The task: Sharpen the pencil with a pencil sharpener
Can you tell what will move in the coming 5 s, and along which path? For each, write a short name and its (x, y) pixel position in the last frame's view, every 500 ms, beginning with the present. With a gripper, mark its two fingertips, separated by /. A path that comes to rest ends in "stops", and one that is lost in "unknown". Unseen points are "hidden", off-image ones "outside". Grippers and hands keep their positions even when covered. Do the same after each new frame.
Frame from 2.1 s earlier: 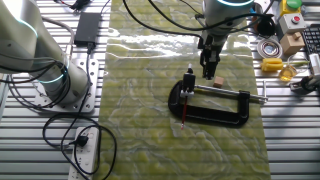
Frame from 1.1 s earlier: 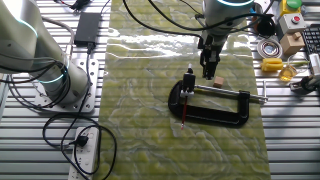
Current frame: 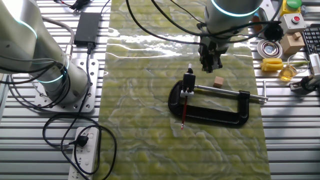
gripper: (202, 58)/(205, 70) (203, 64)/(203, 64) (203, 64)/(203, 64) (203, 65)/(203, 65) (203, 65)/(203, 65) (203, 65)/(203, 65) (203, 63)/(203, 63) (195, 58)/(201, 58) (191, 60)/(197, 60) (191, 61)/(196, 61) (191, 63)/(196, 63)

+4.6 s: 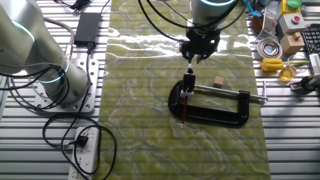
gripper: (191, 61)/(196, 61) (191, 63)/(196, 63) (189, 62)/(195, 62) (187, 62)/(192, 62) (185, 63)/(190, 63) stops

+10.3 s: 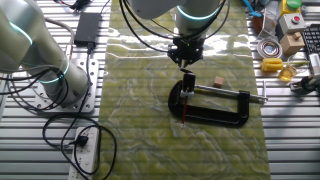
gripper: (181, 65)/(183, 65) (181, 66)/(183, 66) (180, 68)/(182, 68) (182, 71)/(184, 71) (183, 71)/(185, 71) (186, 72)/(188, 72) (189, 73)/(191, 73) (193, 73)/(195, 73) (197, 72)/(199, 73) (199, 70)/(201, 70) (196, 66)/(198, 67)

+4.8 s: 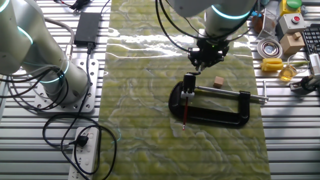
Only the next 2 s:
gripper: (197, 67)/(199, 68) (195, 65)/(197, 66) (193, 64)/(195, 65) (190, 64)/(192, 64) (190, 63)/(192, 64)

